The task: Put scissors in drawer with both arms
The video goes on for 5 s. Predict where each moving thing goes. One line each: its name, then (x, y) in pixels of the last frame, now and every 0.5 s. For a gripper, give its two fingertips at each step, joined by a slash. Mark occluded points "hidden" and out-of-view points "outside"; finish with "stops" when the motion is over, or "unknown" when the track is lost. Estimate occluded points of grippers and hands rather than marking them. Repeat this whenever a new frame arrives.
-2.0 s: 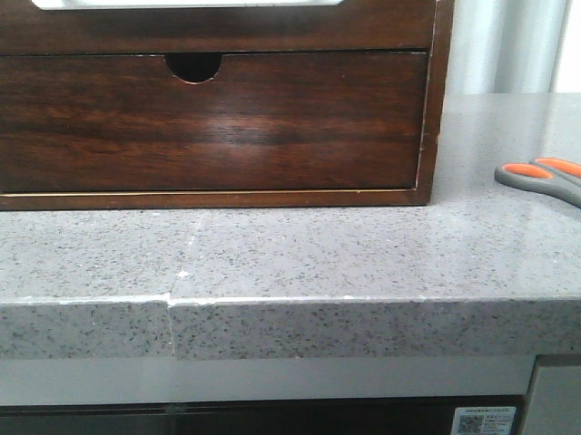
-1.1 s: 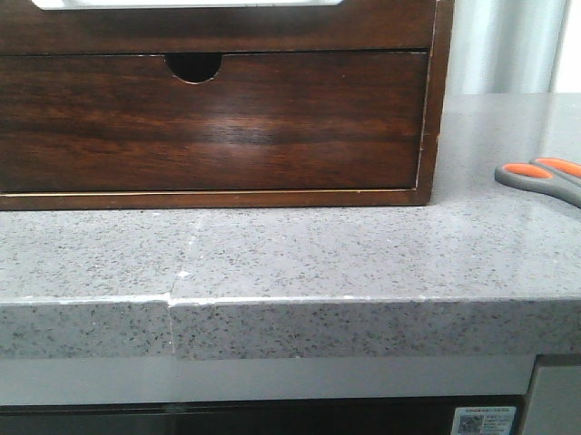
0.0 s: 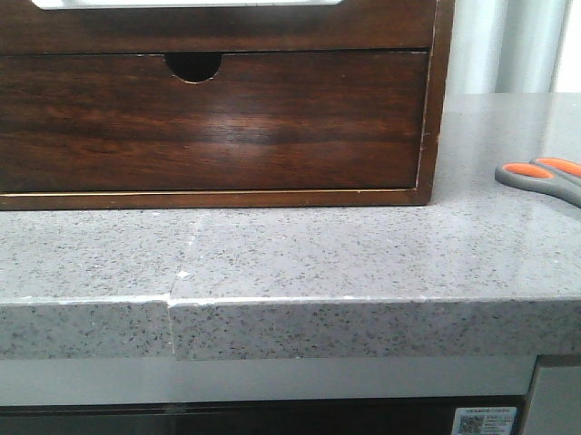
left gripper: outside outside outside outside outside outside outside outside outside (123, 22)/(102, 32) (120, 3)/(102, 8)

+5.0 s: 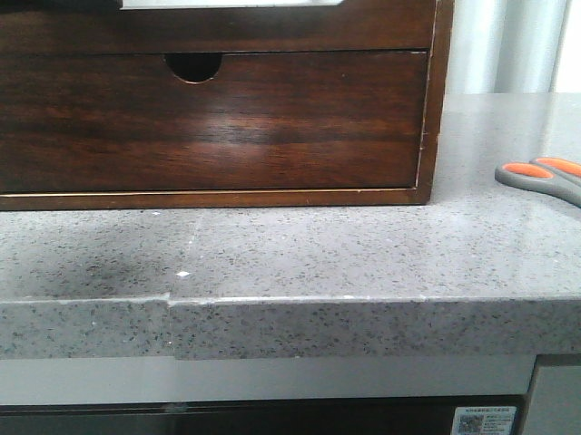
dark wooden drawer: (216, 25) (222, 26) (230, 25) (240, 25) (242, 34) stops
left gripper: (120, 3)/(102, 8) (88, 2)/(70, 8) (69, 2)/(51, 7) outside outside outside outside outside outside outside outside
right gripper: outside outside outside outside outside outside outside outside (570, 168)/(579, 163) (551, 182)/(579, 174) (552, 188)/(579, 180)

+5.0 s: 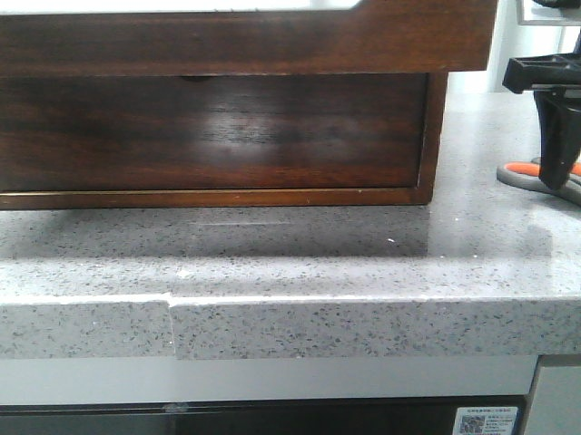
grey and orange scissors: (550, 179) (550, 179) (551, 179) (556, 88) hidden hidden hidden hidden hidden hidden hidden
right gripper: (552, 188)/(579, 180) (555, 198)/(579, 188) (574, 210)/(579, 201) (577, 116)/(579, 110) outside outside outside outside outside outside outside

